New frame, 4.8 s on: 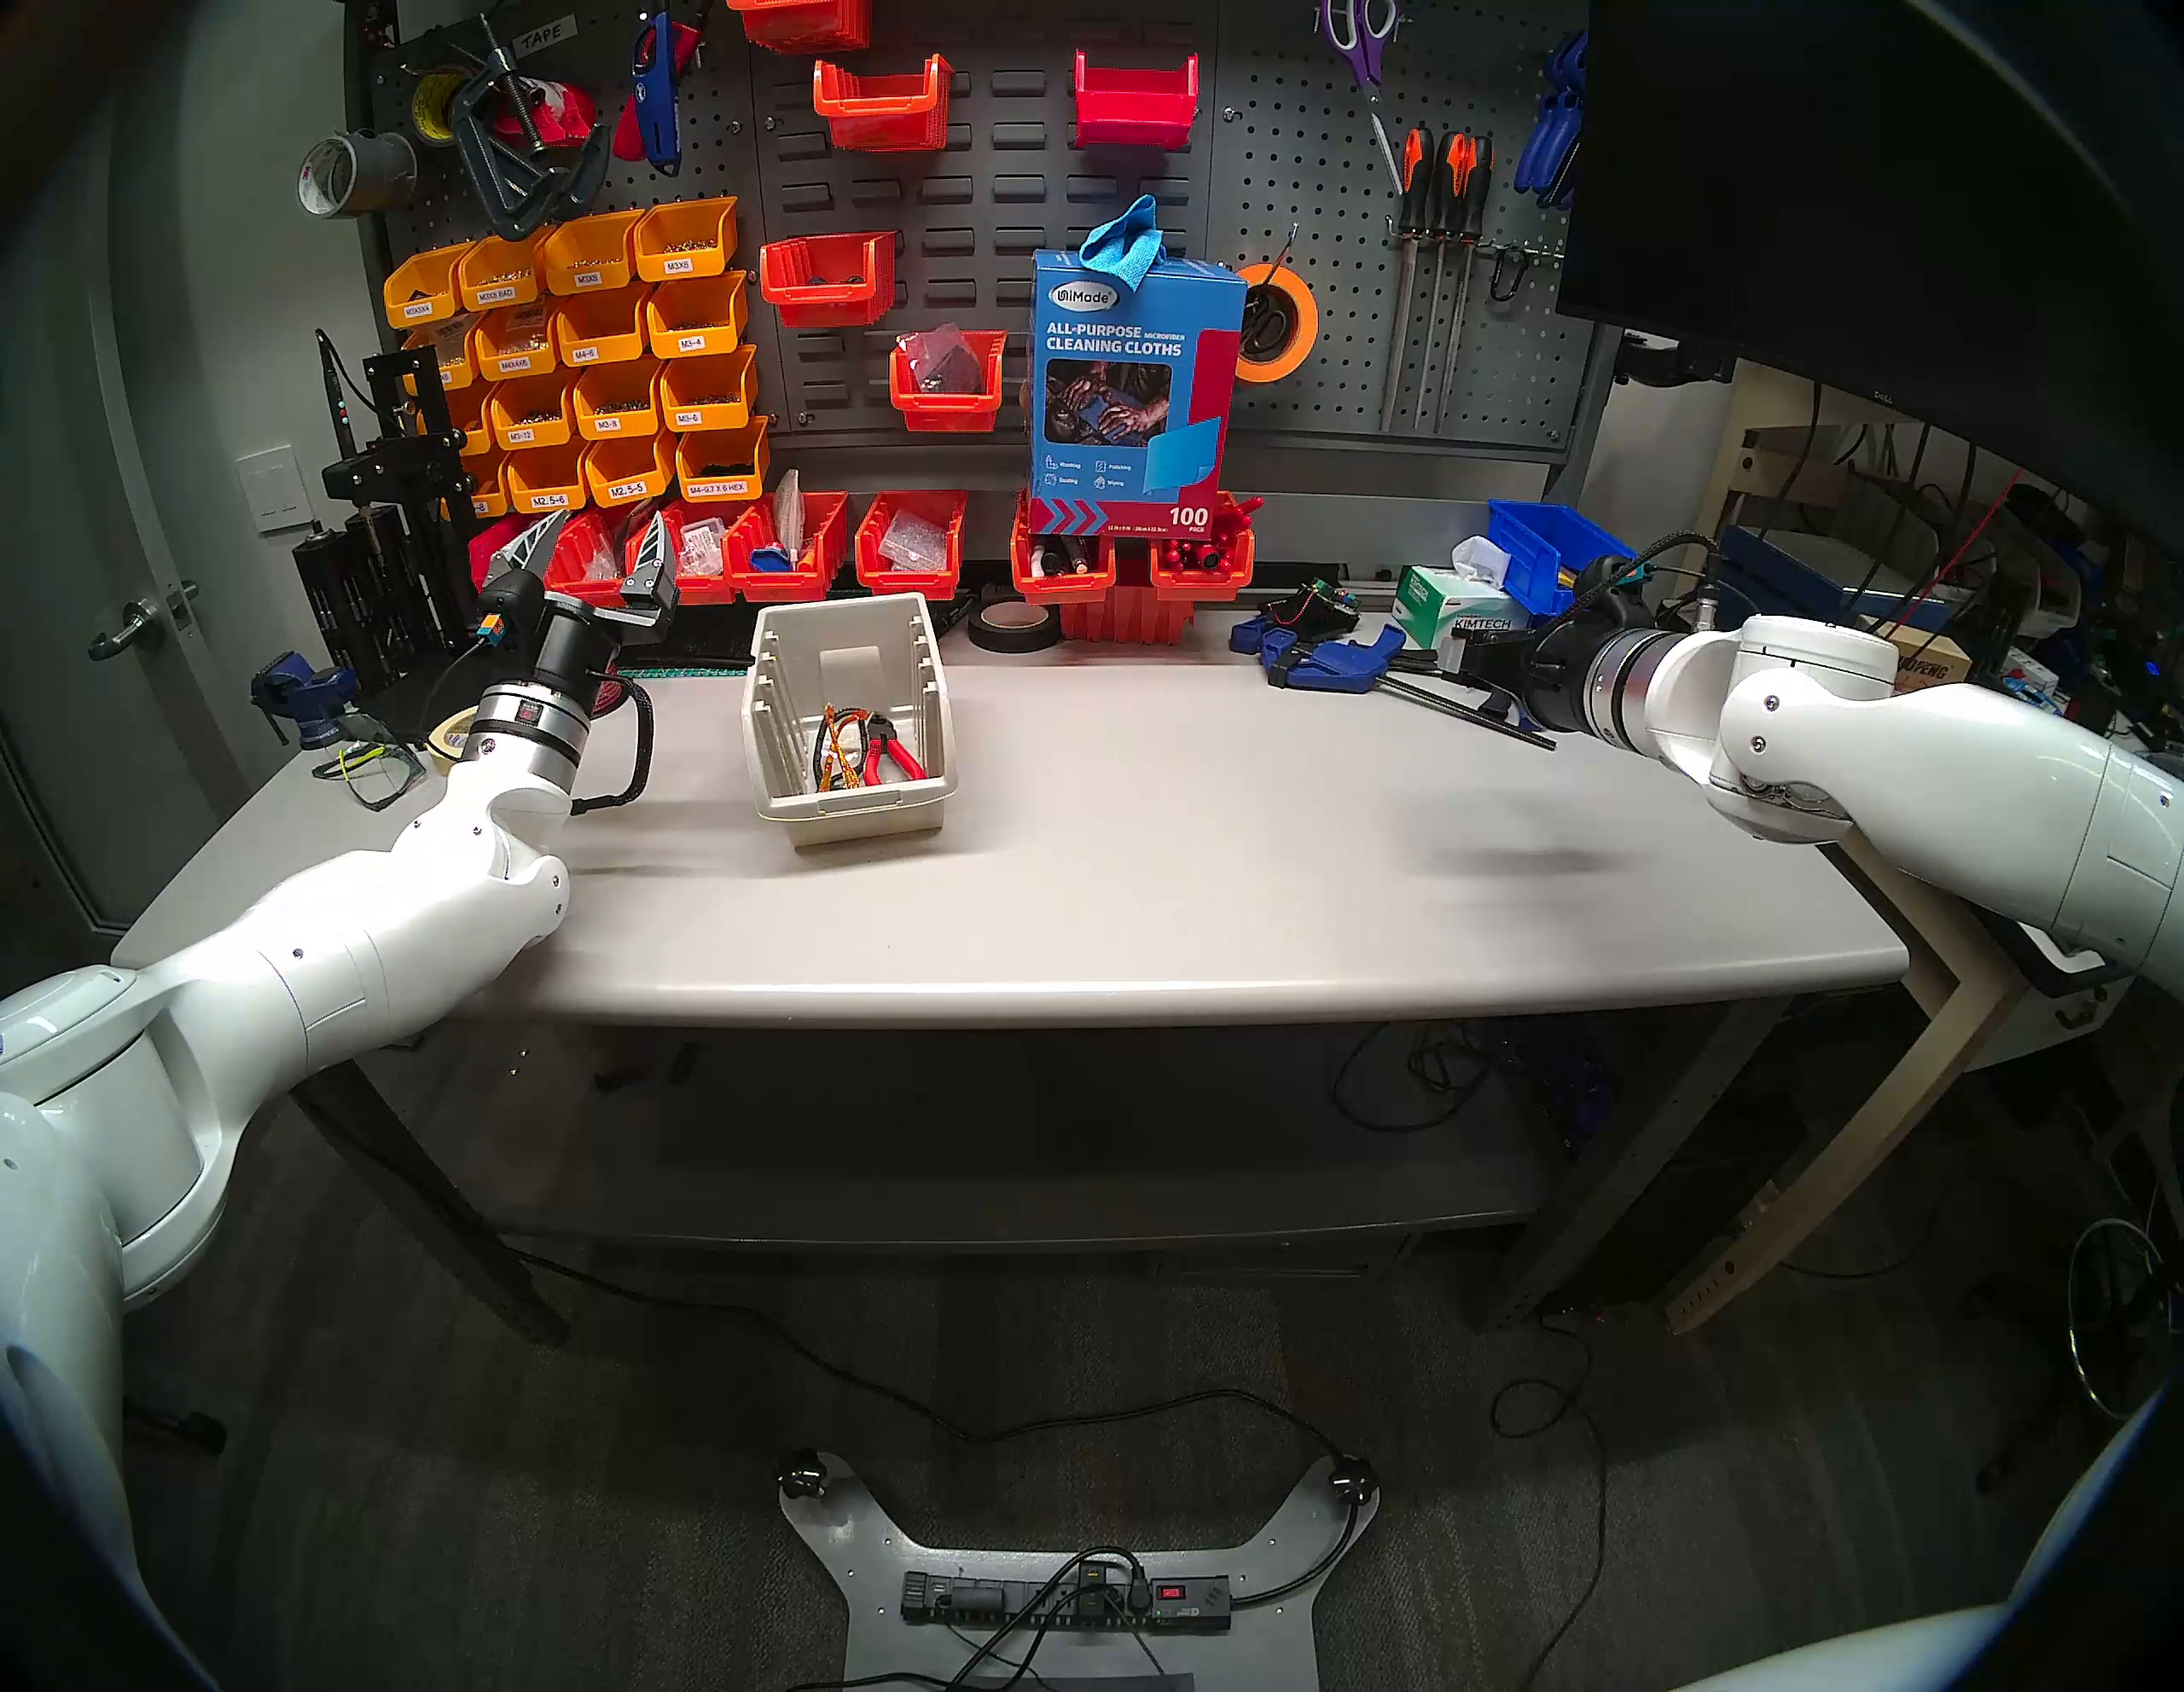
robot's right gripper: (1562, 673)/(1475, 656) (1555, 665)/(1469, 649) (1513, 613)/(1429, 604) (1382, 550)/(1306, 548) (1253, 541)/(1191, 541) (1138, 580)/(1076, 590) (1042, 650)/(977, 677) (1029, 651)/(953, 663) (1030, 659)/(953, 667) (978, 640)/(899, 653) (939, 634)/(858, 653)

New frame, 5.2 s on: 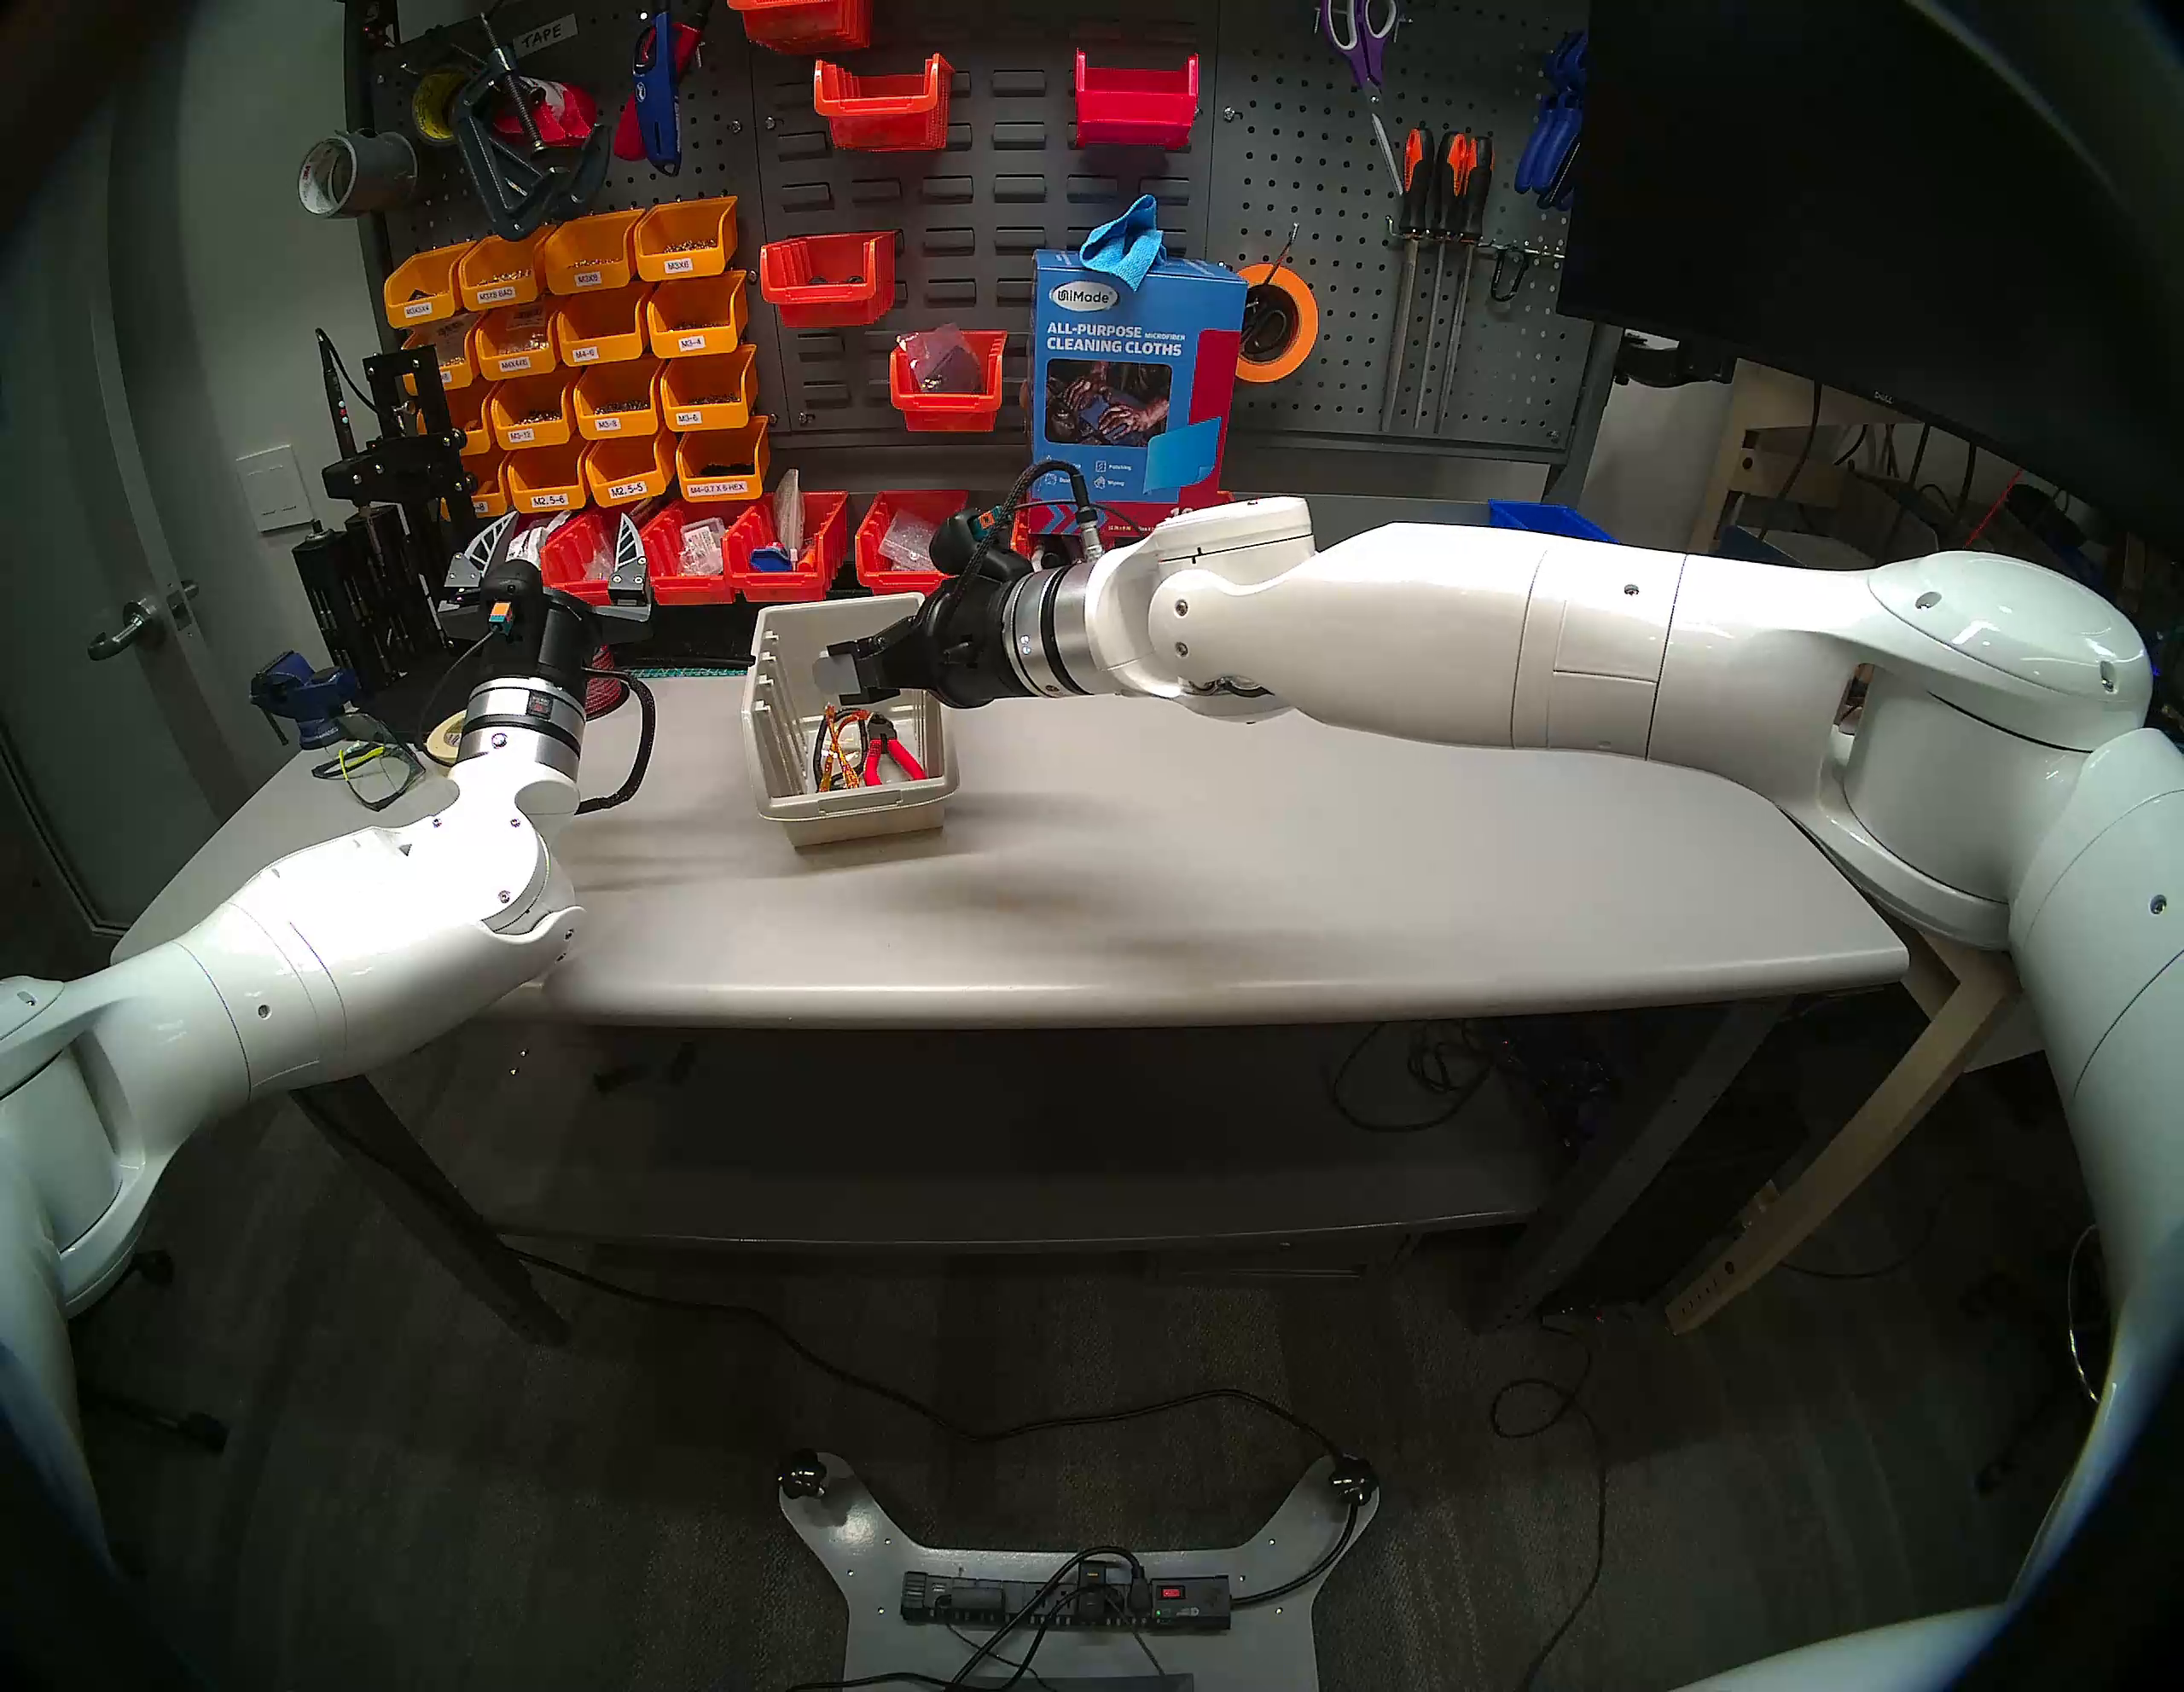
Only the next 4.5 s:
beige storage bin with tools: (853, 716) (851, 710) (855, 706) (868, 706) (882, 706) (887, 710) (889, 714) (897, 715) (923, 703) (930, 703)
robot's right gripper: (936, 646)/(855, 667) (933, 652)/(853, 682) (948, 646)/(871, 691) (961, 660)/(886, 707) (978, 619)/(904, 668) (960, 620)/(887, 675) (973, 628)/(899, 684) (987, 634)/(912, 684) (1043, 650)/(977, 689) (1043, 644)/(972, 692)

